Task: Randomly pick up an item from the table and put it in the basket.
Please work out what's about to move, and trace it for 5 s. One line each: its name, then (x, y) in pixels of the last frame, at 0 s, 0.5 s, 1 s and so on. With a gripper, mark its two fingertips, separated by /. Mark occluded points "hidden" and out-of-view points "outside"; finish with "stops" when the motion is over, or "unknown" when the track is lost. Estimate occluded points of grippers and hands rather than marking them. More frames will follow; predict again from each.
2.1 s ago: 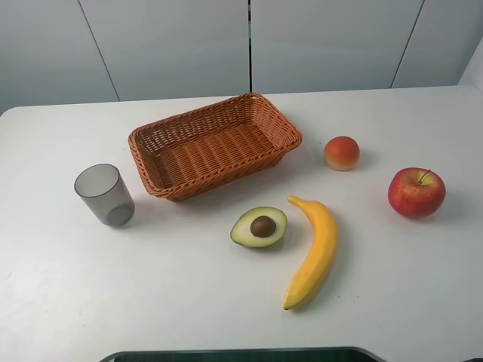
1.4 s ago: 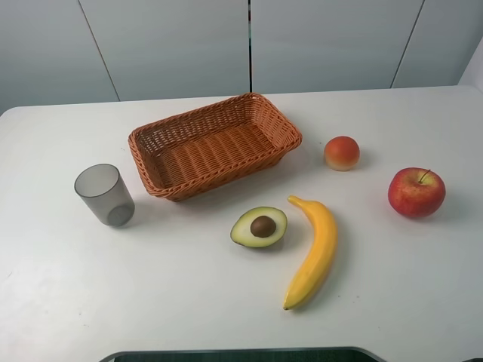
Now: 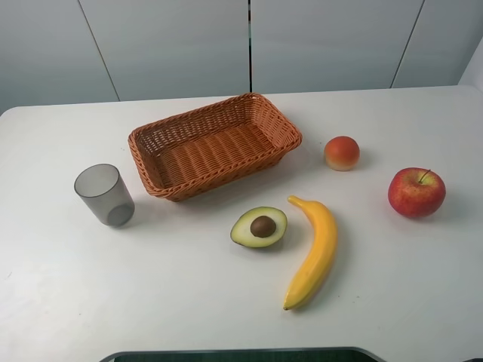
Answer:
halved avocado with pit: (259, 227) (259, 227) (259, 227) (259, 227) (259, 227) (259, 227) (258, 227) (258, 228) (257, 227) (260, 223) (273, 195)
black robot gripper: outside (329, 197)/(366, 189) (267, 232)/(282, 207) (251, 247)/(261, 213) (255, 247)/(262, 211) (258, 248)/(263, 211) (259, 251)/(263, 213) (260, 253)/(264, 214) (261, 255)/(264, 215) (265, 251)/(268, 211) (285, 227)/(284, 184)

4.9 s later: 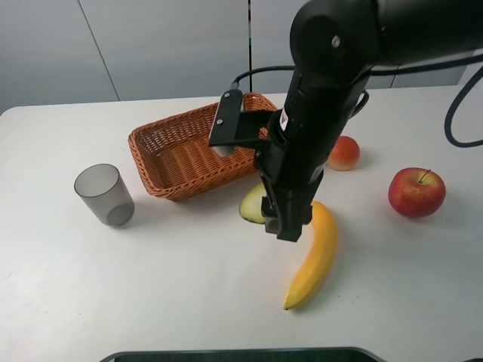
halved avocado with pit: (272, 203) (280, 156) (272, 122) (241, 109) (234, 117) (228, 127) (225, 132) (228, 135) (233, 137) stops
black robot gripper: (284, 235)/(283, 191) (292, 187)/(291, 146) (279, 148)/(279, 112) (242, 134)/(246, 101) (232, 135)/(239, 107) (223, 138)/(234, 113) (228, 129)/(256, 104) (302, 122)/(357, 107) (408, 129)/(454, 129) outside outside

